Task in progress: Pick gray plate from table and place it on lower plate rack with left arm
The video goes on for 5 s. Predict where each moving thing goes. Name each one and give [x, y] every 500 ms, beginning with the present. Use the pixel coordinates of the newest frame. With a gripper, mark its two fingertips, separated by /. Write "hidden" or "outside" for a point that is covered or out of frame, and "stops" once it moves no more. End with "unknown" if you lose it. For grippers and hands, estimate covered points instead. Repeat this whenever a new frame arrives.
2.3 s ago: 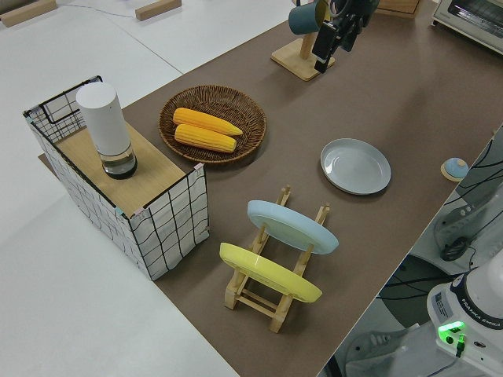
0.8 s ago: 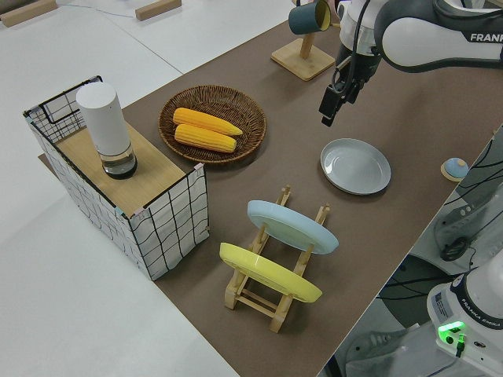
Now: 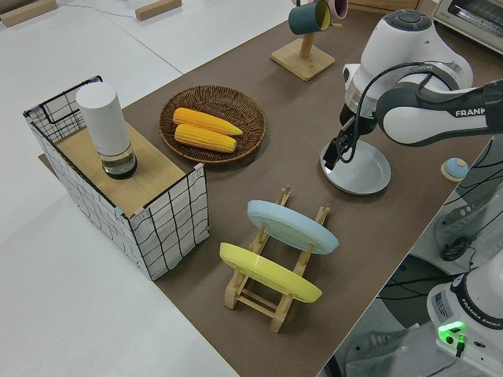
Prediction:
gray plate: [355, 167] [355, 167] [355, 166] [354, 163] [352, 161] [354, 160] [356, 159] [361, 155] [365, 150] [378, 127] [373, 125]
robot's left gripper: [348, 146]/[329, 167] [347, 157]/[329, 176] [343, 166]/[325, 185] [340, 171]/[324, 188] [332, 178]/[329, 181] [331, 178]/[329, 181] [336, 177]/[334, 179] [343, 167]/[343, 167] [349, 161]/[349, 161] [363, 135]/[363, 135] [369, 115]/[369, 115]

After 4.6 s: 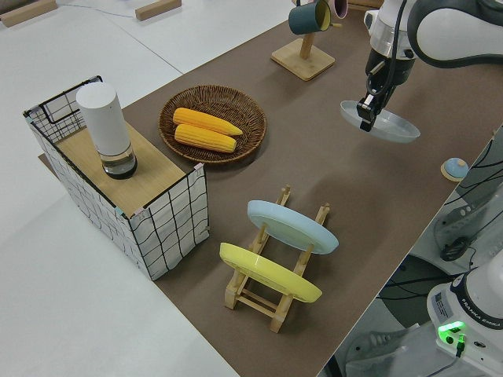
gray plate: [380, 122] [371, 126] [361, 130] [352, 137] [342, 147] [333, 156] [326, 164] [320, 170] [315, 177] [310, 182] [307, 184]
robot's left gripper: [365, 128]/[365, 128] [368, 115]/[368, 115] [355, 120]/[355, 120] [344, 124]/[344, 124] [342, 134]/[342, 134] [339, 141]/[339, 141] [333, 149]/[333, 149] [331, 157]/[331, 157] [329, 163]/[329, 163] [323, 168]/[323, 168] [319, 171]/[319, 171]

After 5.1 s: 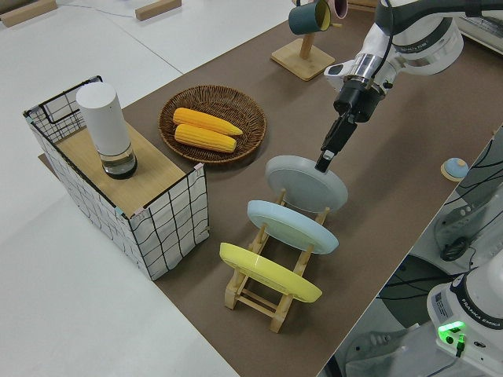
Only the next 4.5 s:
robot's left gripper: [319, 171]/[319, 171] [316, 172]/[321, 169] [317, 168]/[327, 162] [319, 148]/[325, 144] [339, 84]/[336, 90] [364, 40]/[349, 53] [370, 23]/[350, 37] [357, 31]/[337, 48] [361, 23]/[344, 41] [357, 28]/[338, 44]

